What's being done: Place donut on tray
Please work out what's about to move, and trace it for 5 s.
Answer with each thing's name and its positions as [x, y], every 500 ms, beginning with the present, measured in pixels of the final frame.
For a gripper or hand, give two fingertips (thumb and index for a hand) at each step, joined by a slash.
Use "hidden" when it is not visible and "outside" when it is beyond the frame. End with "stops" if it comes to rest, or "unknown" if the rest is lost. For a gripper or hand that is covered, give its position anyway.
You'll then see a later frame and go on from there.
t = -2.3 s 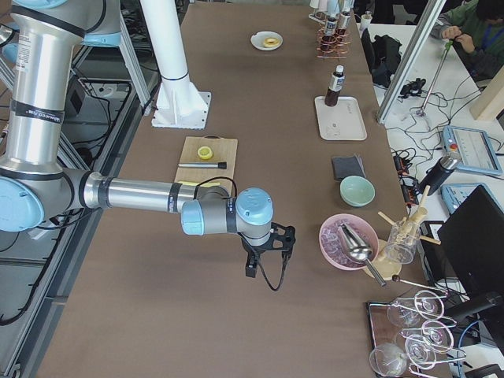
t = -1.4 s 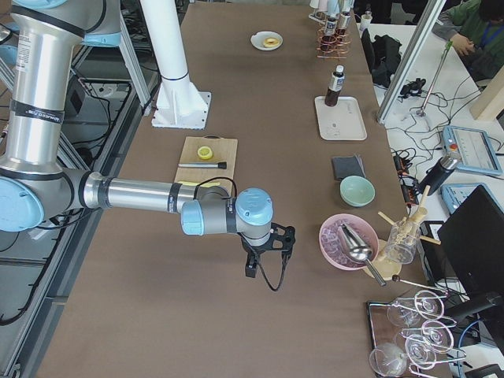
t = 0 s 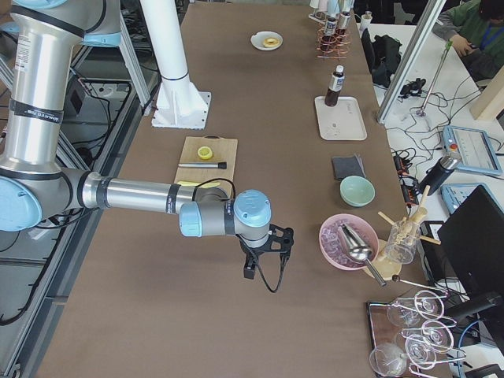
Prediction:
robot's left gripper: outside outside outside [283, 6]/[280, 9] [281, 26]/[277, 31] [275, 32]/[271, 36] [273, 33]/[269, 36] [271, 35]/[270, 37] [271, 36]/[270, 37] [270, 36]/[270, 37] [274, 37]/[274, 37]
robot's right gripper: [258, 245]/[252, 272] [258, 239]/[257, 266] [260, 231]/[261, 259] [269, 225]/[268, 250] [270, 221]/[269, 246] stops

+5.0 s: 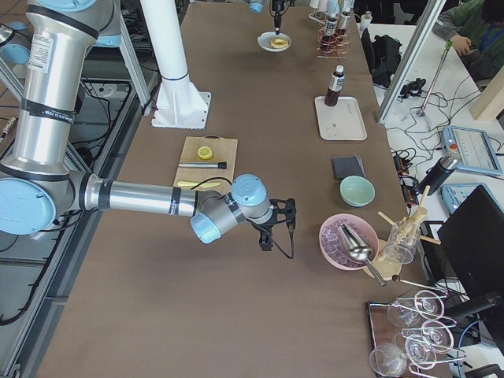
glazed donut: [279, 43] [287, 55] [284, 76] [280, 98] [272, 114] hidden hidden [275, 124] stops
white plate: [275, 42] [281, 54] [277, 76] [272, 99] [265, 114] [265, 124] stops
robot's left gripper: [275, 37]/[275, 37] [280, 49]/[280, 49] [279, 69]/[279, 69] [270, 89]/[270, 89] [261, 103]/[261, 104] [261, 115]/[261, 115] stops
robot's right gripper: [271, 220]/[270, 245] [276, 204]/[275, 228] [284, 174]/[281, 196] [288, 148]/[285, 169] [285, 143]/[280, 164] [276, 136]/[271, 155] [264, 140]/[260, 158] [262, 142]/[259, 154] [261, 141]/[258, 151] [259, 143]/[258, 146] [258, 142]/[258, 144]

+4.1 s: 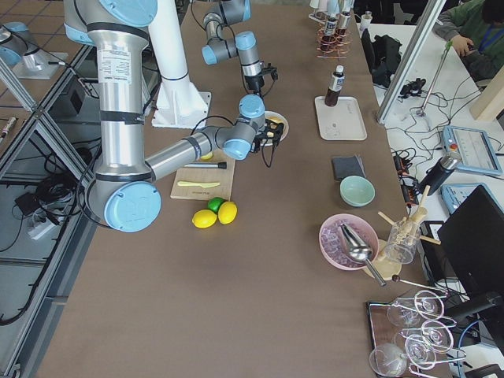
glazed donut: [275, 124] [275, 124] [275, 124] [276, 123] [279, 121] [300, 121] [320, 120] [340, 117] [353, 115] [351, 117] [349, 119]
white plate: [266, 126] [266, 126] [267, 125] [267, 125] [271, 123] [292, 122] [312, 120] [334, 116] [347, 114] [344, 116] [342, 118]
robot's left gripper: [260, 115]/[260, 116] [260, 115]/[261, 115] [260, 115]/[260, 115] [259, 111]/[259, 113] [257, 95]/[257, 101] [261, 74]/[259, 80] [270, 59]/[268, 65] [274, 49]/[271, 54] stops
robot's right gripper: [261, 141]/[258, 150] [259, 143]/[258, 145] [258, 142]/[258, 143] [257, 140]/[257, 141] [258, 138]/[257, 138] [267, 136]/[267, 137] [298, 131]/[297, 132] [322, 120]/[322, 120] [329, 120]/[328, 120] [325, 122]/[323, 123] [324, 116]/[315, 125]

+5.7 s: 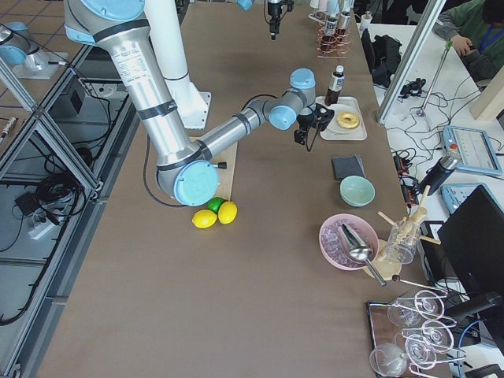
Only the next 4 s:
hand on the left: [471, 43]/[470, 51] [472, 43]/[471, 51] [471, 43]/[471, 51] [471, 43]/[470, 51] [470, 42]/[469, 49] [468, 32]/[464, 38] [464, 27]/[459, 31] [459, 33]/[453, 40] [454, 40]/[447, 48]
robot's left gripper: [276, 36]/[272, 42] [282, 14]/[278, 20] [283, 1]/[279, 6] outside stops
robot's right gripper: [314, 129]/[303, 144] [297, 179]/[291, 199] [281, 221]/[281, 244] [271, 233]/[270, 258] [266, 237]/[264, 263] stops

